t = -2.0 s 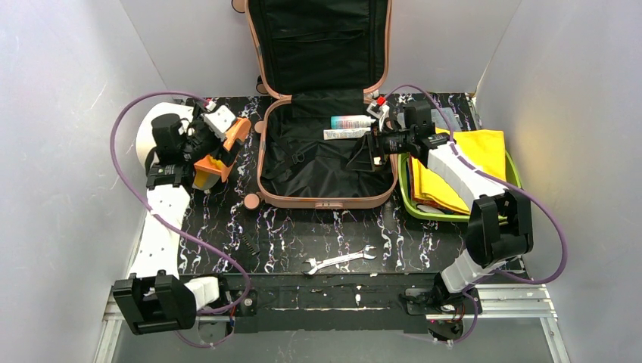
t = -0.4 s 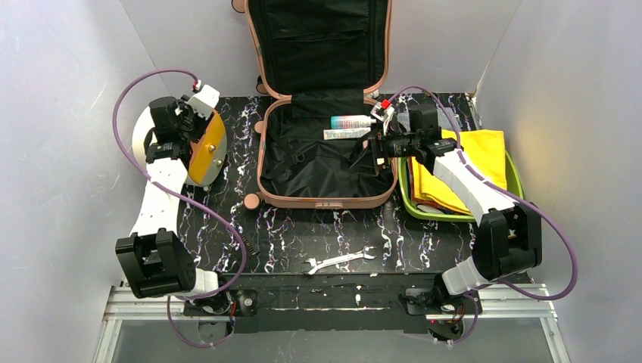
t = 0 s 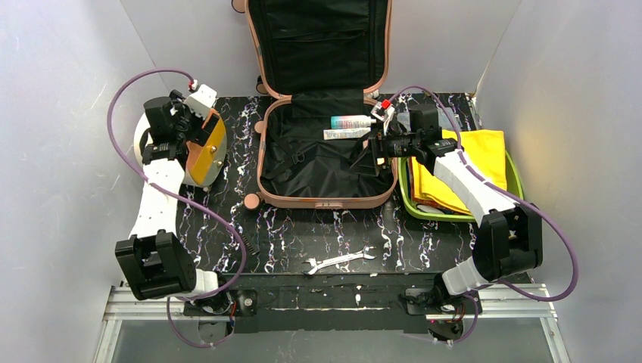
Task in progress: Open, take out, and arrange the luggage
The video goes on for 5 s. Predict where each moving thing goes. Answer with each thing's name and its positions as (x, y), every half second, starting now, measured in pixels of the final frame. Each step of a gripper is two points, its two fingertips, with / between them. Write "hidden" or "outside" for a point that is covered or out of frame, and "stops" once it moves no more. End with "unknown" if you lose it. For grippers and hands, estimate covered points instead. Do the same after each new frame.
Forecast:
yellow drawer: (204, 149) (204, 149) hidden hidden hidden hidden hidden (205, 149) (209, 150) (219, 152) (223, 152)
robot's left gripper: (182, 111)/(205, 124) (217, 109)/(228, 143) (243, 146)/(228, 172) (233, 138)/(217, 158) (226, 140)/(213, 154) (220, 144)/(212, 154) (217, 148)/(212, 154) (213, 148)/(211, 151) (221, 150)/(218, 153) (245, 157)/(242, 160) (253, 161)/(250, 164)

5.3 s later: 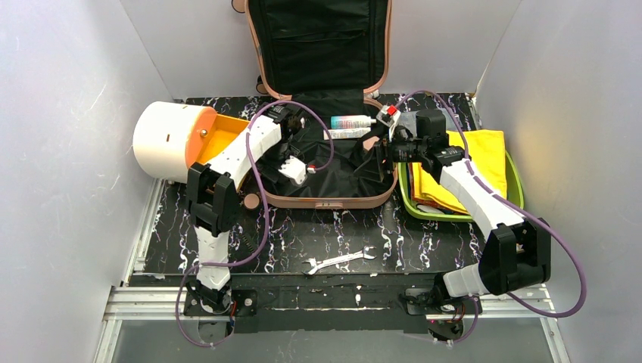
robot's left gripper: (264, 153)/(251, 169) (273, 139)/(258, 165) (246, 160)/(256, 193) (197, 197)/(226, 210) (186, 195)/(215, 197) (182, 196)/(207, 194) stops
robot's right gripper: (353, 172)/(362, 157) (355, 171)/(368, 157) (363, 156)/(382, 142) (359, 163)/(376, 147) (359, 165)/(375, 147) (360, 164)/(376, 146) (363, 164)/(380, 148) (352, 146)/(368, 128) (342, 131)/(356, 112) (342, 133)/(355, 114) (339, 137)/(346, 120)

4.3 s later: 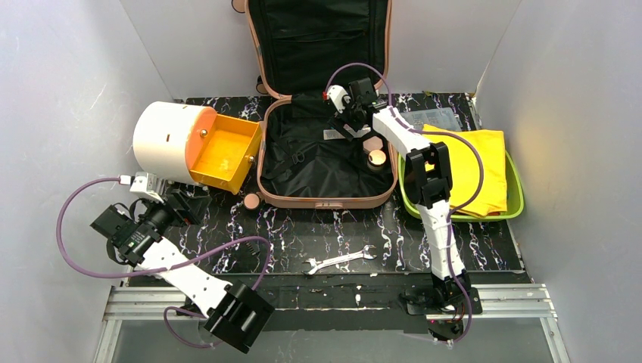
teal, pink and white bottle: hidden hidden hidden (343, 125) (343, 125) (343, 125) (343, 125) (337, 126) (327, 126) (321, 131) (315, 137)
long white box: (347, 133) (345, 134) (343, 135) (341, 136) (341, 136) (341, 136) (341, 136) (338, 136) (330, 137) (321, 147) (312, 159)
robot's right gripper: (343, 135)/(356, 116) (338, 135)/(350, 117) (338, 139)/(344, 123) (332, 161)/(337, 148) (343, 135)/(360, 121) (348, 124)/(366, 113) (346, 133)/(362, 124) (338, 139)/(353, 131) (331, 140)/(342, 134) (319, 157)/(328, 152) (319, 161)/(331, 152)

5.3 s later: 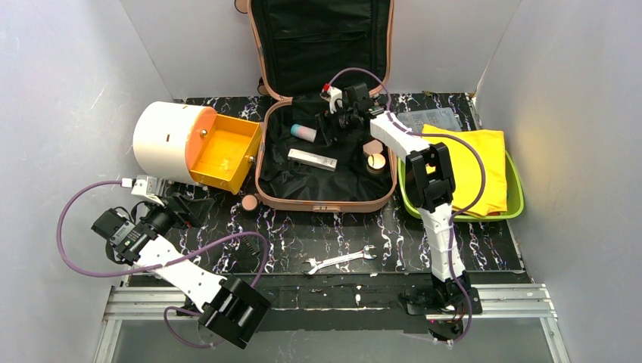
teal, pink and white bottle: (312, 135) (311, 132) (311, 131) hidden hidden hidden (322, 156) (323, 172) (325, 181) stops
robot's left gripper: (190, 196)/(213, 198) (189, 196)/(212, 198) (189, 196)/(212, 198) (189, 196)/(212, 198) (189, 196)/(211, 198) (189, 196)/(212, 199) (207, 168)/(230, 186) (283, 161)/(286, 186) (310, 167)/(311, 190) (316, 172)/(317, 191) (319, 174)/(320, 189)
robot's right gripper: (313, 144)/(327, 136) (308, 149)/(321, 140) (313, 142)/(323, 124) (310, 147)/(313, 125) (314, 138)/(315, 120) (314, 140)/(315, 129) (321, 138)/(324, 125) (330, 181)/(331, 169) (331, 191)/(330, 178) stops

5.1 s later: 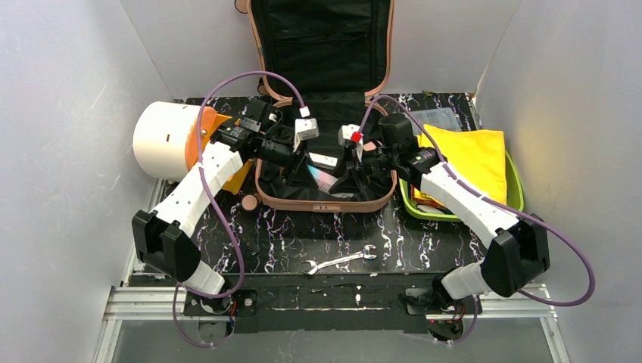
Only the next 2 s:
teal, pink and white bottle: (326, 181) (306, 169) (255, 146) (221, 145) (222, 144)
robot's left gripper: (319, 177)/(320, 187) (313, 173)/(316, 183) (227, 138)/(238, 145) (210, 142)/(223, 146) (215, 142)/(227, 146)
robot's right gripper: (328, 189)/(328, 177) (330, 191)/(331, 165) (358, 170)/(367, 148) (360, 175)/(369, 153) (362, 173)/(371, 152)

